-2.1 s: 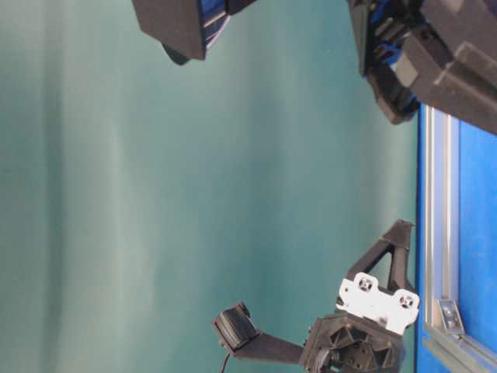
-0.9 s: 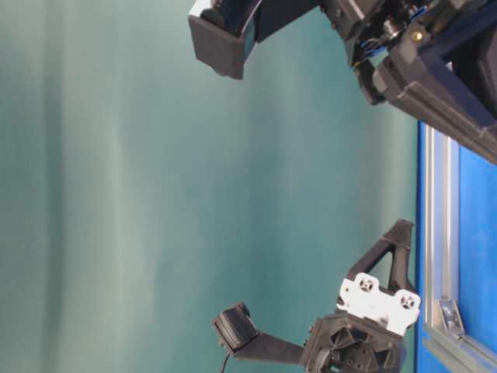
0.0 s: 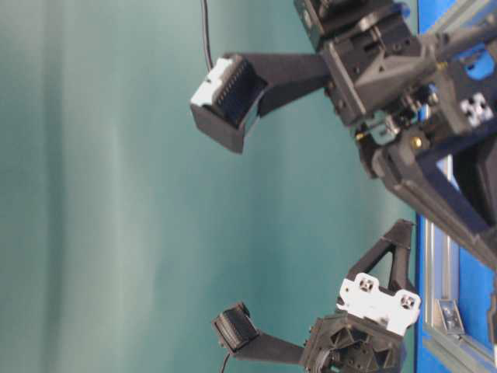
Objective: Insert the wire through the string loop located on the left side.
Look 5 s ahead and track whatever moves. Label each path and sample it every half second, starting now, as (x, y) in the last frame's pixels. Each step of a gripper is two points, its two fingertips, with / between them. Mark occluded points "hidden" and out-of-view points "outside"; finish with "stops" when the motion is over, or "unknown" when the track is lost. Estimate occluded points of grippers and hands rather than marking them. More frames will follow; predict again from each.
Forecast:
left gripper: (407, 222)/(402, 221) (407, 222)/(402, 221) (407, 222)/(402, 221) (407, 222)/(402, 221) (407, 222)/(402, 221) (407, 222)/(402, 221) (407, 222)/(402, 221) (404, 226)/(400, 225) (404, 291)/(399, 289) outside outside

